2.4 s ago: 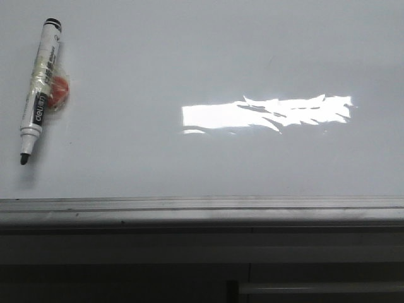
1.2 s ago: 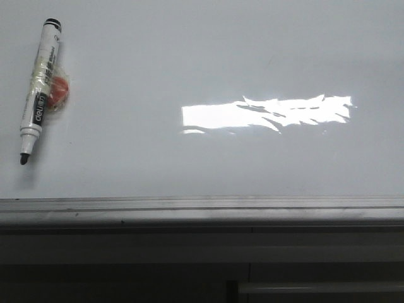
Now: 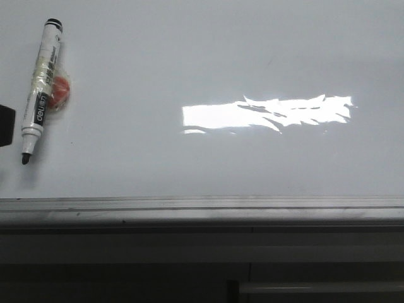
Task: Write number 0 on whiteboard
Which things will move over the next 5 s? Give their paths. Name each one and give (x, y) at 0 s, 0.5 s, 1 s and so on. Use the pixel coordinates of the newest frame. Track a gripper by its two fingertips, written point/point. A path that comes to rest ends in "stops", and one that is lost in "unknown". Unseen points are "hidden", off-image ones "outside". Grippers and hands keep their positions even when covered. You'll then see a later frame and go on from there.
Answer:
white marker with taped red magnet: (42, 91) (41, 90) (77, 64) (114, 38) (142, 52) (159, 127) (127, 146) (80, 111) (50, 175) (55, 190) (72, 167)
left gripper: (13, 128)/(3, 124) (69, 140)/(50, 129) (95, 113)/(79, 103) (121, 87)/(107, 77) (130, 102)/(120, 85) (113, 179)/(112, 141) (80, 193)/(78, 155) (31, 175)/(28, 132) (4, 234)/(4, 179) (4, 247)/(5, 191) (21, 233)/(21, 173)
right gripper: outside outside outside outside outside (381, 77)/(399, 71) (274, 178)/(297, 161) (209, 110)/(234, 98) (137, 158)/(165, 141) (95, 141)/(131, 132) (95, 139)/(129, 129)

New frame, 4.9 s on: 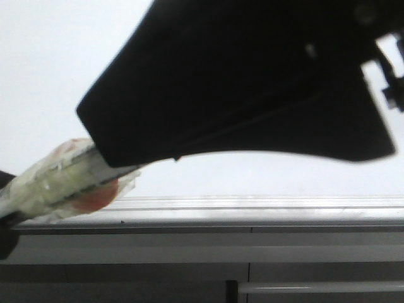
white marker with taped red magnet: (68, 178) (85, 121) (88, 124) (89, 122) (88, 121) (87, 119) (82, 51) (119, 94) (154, 56) (158, 64) (212, 29)
left gripper: (14, 244)/(15, 183) (50, 189)/(42, 135) (49, 193)/(40, 138) (46, 231)/(46, 122) outside outside outside outside outside outside outside
right gripper: (94, 139)/(129, 131) (97, 139)/(128, 123) (98, 110)/(125, 101) (98, 90)/(123, 86) (97, 88)/(122, 85) (96, 86)/(121, 83) (95, 15)/(118, 18) (128, 64)/(148, 64) (165, 27)/(182, 31) (168, 45)/(185, 44) (228, 20)/(243, 19)

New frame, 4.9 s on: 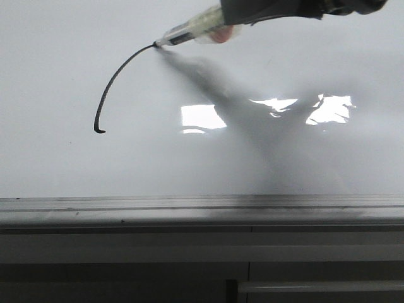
white marker with taped red magnet: (210, 21) (225, 82) (173, 132) (139, 132) (145, 148) (135, 136) (95, 96) (66, 91) (95, 124) (107, 131) (107, 129)
left gripper: outside outside outside outside outside outside outside (1, 163)/(2, 83) (20, 198)/(26, 117) (28, 199)/(33, 130) (60, 180)/(62, 120)
right gripper: (224, 10)/(239, 11) (247, 90)/(261, 78) (194, 157)/(209, 135) (169, 159)/(187, 130) (184, 170)/(193, 139) (172, 151)/(179, 124) (124, 103)/(136, 83) (94, 96)/(110, 74) (125, 129)/(139, 105) (141, 138)/(152, 112) (140, 133)/(152, 109)

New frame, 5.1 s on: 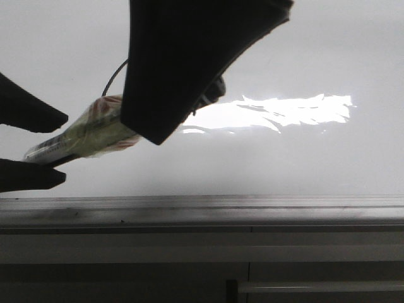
white marker with taped red magnet: (107, 128) (101, 127) (94, 115) (60, 76) (23, 72) (19, 80) (18, 80) (13, 85) (11, 85) (8, 90) (8, 90)
left gripper: (64, 177)/(66, 119) (71, 175)/(67, 128) (72, 171)/(62, 134) (53, 138)/(42, 121) (34, 126)/(26, 104) (32, 129)/(22, 92) (31, 124)/(19, 99) (27, 126)/(15, 124) (26, 126)/(14, 125) (39, 114)/(19, 114) (22, 105)/(8, 112)
right gripper: (140, 133)/(152, 108) (129, 144)/(147, 112) (123, 150)/(144, 114) outside outside outside outside outside outside outside outside

